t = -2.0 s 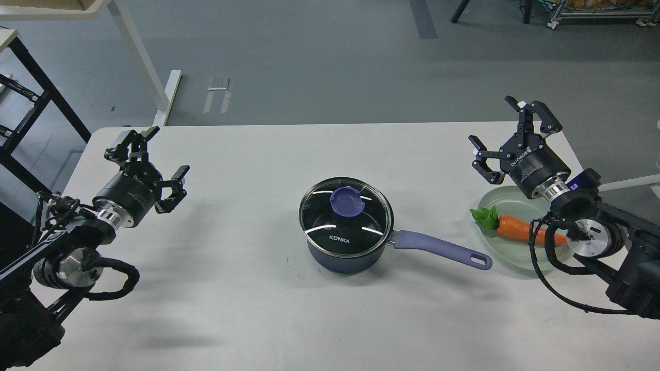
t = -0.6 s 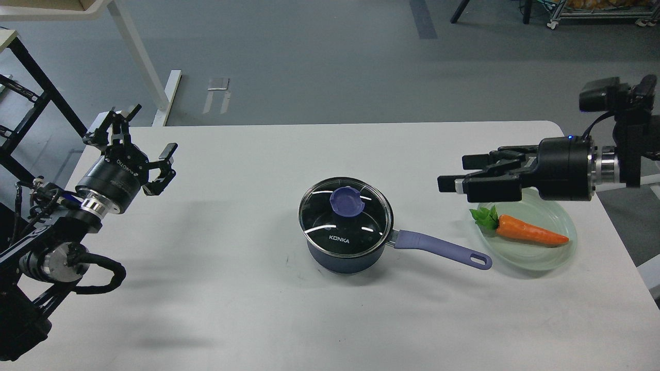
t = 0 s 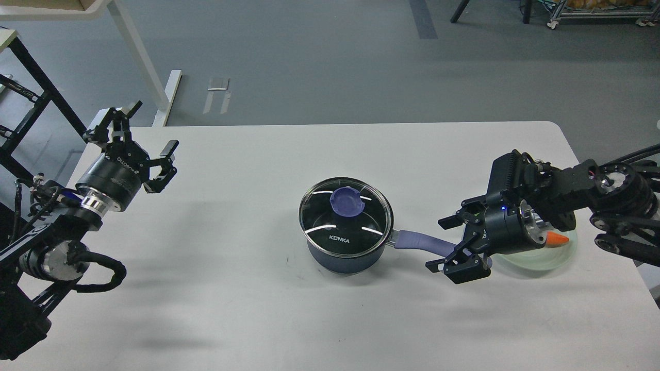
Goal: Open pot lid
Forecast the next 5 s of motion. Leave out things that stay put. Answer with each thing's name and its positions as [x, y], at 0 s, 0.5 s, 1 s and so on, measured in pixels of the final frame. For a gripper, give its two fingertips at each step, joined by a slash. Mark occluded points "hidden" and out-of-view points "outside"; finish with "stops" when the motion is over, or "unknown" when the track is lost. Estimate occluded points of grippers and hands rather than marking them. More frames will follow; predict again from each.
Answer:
glass pot lid with purple knob: [346, 216] [346, 216] [346, 216] [346, 216] [346, 216] [346, 216] [346, 216] [346, 216] [350, 204] [265, 161] [188, 188]
robot's left gripper: [134, 103]/[169, 139] [134, 102]/[169, 137] [136, 100]/[172, 136] [219, 74]/[224, 105] [358, 189]/[338, 149] [366, 212]/[352, 170] [355, 223]/[340, 182] [349, 221]/[337, 193] [355, 208]/[349, 194] [281, 158]/[274, 143] [162, 202]/[151, 191]
robot's right gripper: [431, 268]/[442, 229] [437, 270]/[445, 240] [439, 264]/[443, 250] stops

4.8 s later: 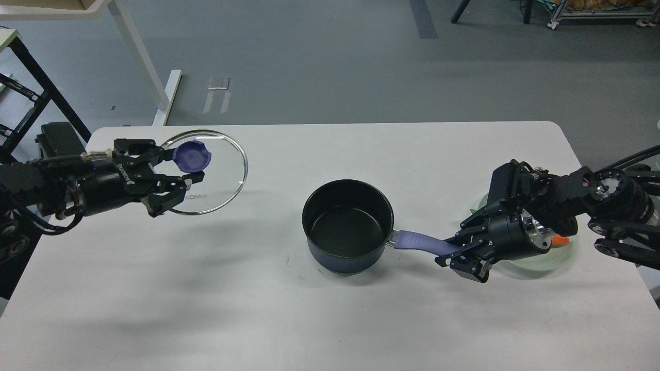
glass pot lid with purple knob: [202, 172] [165, 214] [142, 242] [140, 249] stops
robot's left gripper: [190, 178]/[180, 165] [146, 231]/[134, 220] [142, 244]/[128, 230] [143, 257]/[114, 230] [134, 192]/[101, 184] [82, 66]/[99, 109] [92, 59]/[122, 99] [92, 59]/[123, 99] [91, 58]/[122, 99] [110, 62]/[140, 103] [132, 90]/[161, 129]
robot's right gripper: [439, 262]/[443, 249] [440, 262]/[443, 249] [440, 262]/[443, 249] [439, 262]/[443, 249] [439, 262]/[443, 249] [440, 262]/[444, 249] [439, 268]/[446, 244] [440, 260]/[453, 224] [428, 149]/[452, 125] [487, 5]/[475, 51] [467, 66]/[440, 106]

